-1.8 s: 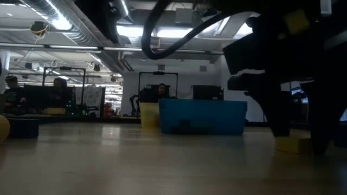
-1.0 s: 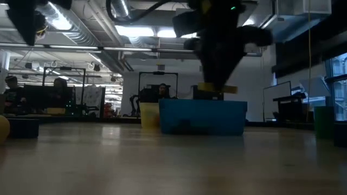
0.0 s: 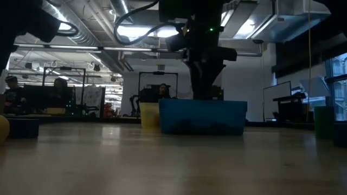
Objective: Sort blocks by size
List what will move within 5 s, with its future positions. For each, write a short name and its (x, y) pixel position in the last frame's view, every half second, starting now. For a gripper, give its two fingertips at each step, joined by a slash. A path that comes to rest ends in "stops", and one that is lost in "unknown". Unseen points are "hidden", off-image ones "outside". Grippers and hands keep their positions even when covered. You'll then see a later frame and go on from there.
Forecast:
robot's left gripper: outside outside outside outside (91, 66)/(91, 64) (164, 48)/(165, 46) (183, 80)/(186, 77) (185, 67)/(188, 63) (183, 70)/(187, 65) (182, 73)/(186, 68) (181, 74)/(185, 70)
robot's right gripper: (203, 95)/(196, 91) (203, 95)/(197, 91) (220, 94)/(212, 91) (234, 57)/(228, 59) (283, 47)/(274, 52) (320, 68)/(310, 66) (334, 68)/(322, 65) (334, 83)/(325, 84) (315, 89)/(314, 91) (312, 98)/(314, 99) (324, 118)/(325, 118)

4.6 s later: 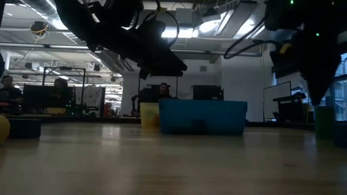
green cylinder: (324, 122) (324, 122) (303, 112) (251, 87) (199, 62) (185, 84) (177, 99) hidden hidden hidden hidden
dark blue block: (23, 128) (23, 128) (23, 128) (23, 128) (23, 128) (23, 128) (23, 128) (23, 128) (23, 128) (23, 128) (64, 106)
robot's left gripper: (182, 73)/(185, 68) (181, 74)/(185, 70) (167, 63)/(170, 59) (135, 48)/(134, 42) (131, 40)/(131, 33) (131, 41)/(131, 33) (109, 28)/(102, 15) (58, 66)/(46, 57) (39, 111)/(23, 109) (28, 128)/(8, 129) (49, 129)/(46, 129)
robot's right gripper: (315, 104)/(316, 104) (327, 120)/(328, 120) (304, 118)/(305, 120) (214, 53)/(215, 59) (197, 60)/(200, 63) (182, 75)/(186, 77) (172, 73)/(181, 77) (171, 77)/(180, 82) (172, 81)/(180, 86) (177, 63)/(186, 68) (204, 30)/(208, 38)

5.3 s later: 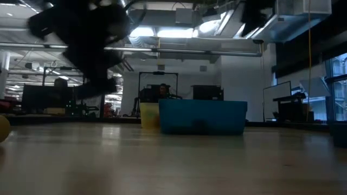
dark blue block: (95, 89) (183, 51) (194, 75) hidden hidden hidden hidden hidden hidden hidden hidden
long blue block: (342, 135) (342, 135) (342, 135) (342, 135) (342, 135) (336, 113) (286, 116) (249, 133) (245, 136) stops
robot's left gripper: (102, 95)/(100, 94) (191, 45)/(191, 45) (198, 75)/(200, 75) (196, 72)/(199, 70) (196, 65)/(199, 63) (163, 39)/(163, 35) (91, 55)/(85, 46) (50, 53)/(38, 41) (55, 54)/(43, 44) (60, 55)/(45, 46) (60, 55)/(45, 46)
robot's right gripper: (240, 22)/(240, 36) (293, 12)/(289, 34) outside outside outside outside (277, 82)/(276, 82) (248, 88)/(248, 88) (241, 81)/(246, 87) (229, 95)/(245, 102) (231, 134)/(248, 135)

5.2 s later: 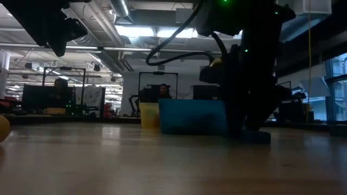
long blue block: (247, 136) (250, 125) (186, 63) hidden hidden hidden hidden hidden hidden hidden hidden
robot's left gripper: (60, 55)/(45, 46) (60, 55)/(45, 46) (47, 52)/(32, 41) (12, 36)/outside outside outside outside outside (135, 58)/(132, 57) (188, 68)/(188, 68) (182, 78)/(185, 77)
robot's right gripper: (233, 138)/(249, 138) (236, 129)/(245, 131) (178, 63)/(185, 67) (176, 74)/(183, 74) (176, 75)/(184, 76) (176, 75)/(183, 77) (176, 76)/(183, 77) (205, 57)/(209, 58) (238, 34)/(234, 38) outside/(278, 1) outside/(324, 42)

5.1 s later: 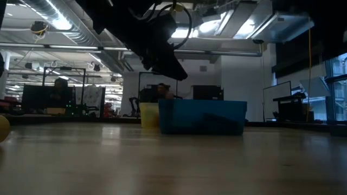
robot's left gripper: (182, 78)/(185, 77) (181, 79)/(185, 76) (168, 66)/(170, 62) (89, 56)/(79, 47) outside outside outside outside outside outside (157, 33)/(158, 31)
robot's right gripper: outside/(335, 55) outside outside (250, 102)/(242, 100) (200, 86)/(197, 84) (199, 90)/(198, 89) (200, 91)/(198, 89) (201, 91)/(199, 90) (232, 70)/(228, 70) (256, 51)/(252, 52) (306, 55)/(299, 57)

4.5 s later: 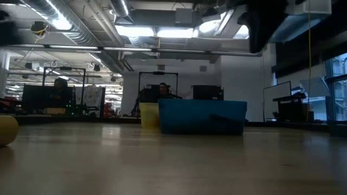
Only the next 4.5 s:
robot's left gripper: outside (157, 33)/(158, 31) (180, 84)/(183, 83) (178, 96)/(182, 96) (178, 95)/(182, 97) (178, 95)/(182, 97) (178, 95)/(182, 97) (178, 95)/(182, 97) (176, 64)/(178, 64) (153, 35)/(153, 32)
robot's right gripper: (256, 51)/(252, 52) (306, 55)/(299, 57) (336, 53)/(331, 52) outside outside outside outside outside outside outside

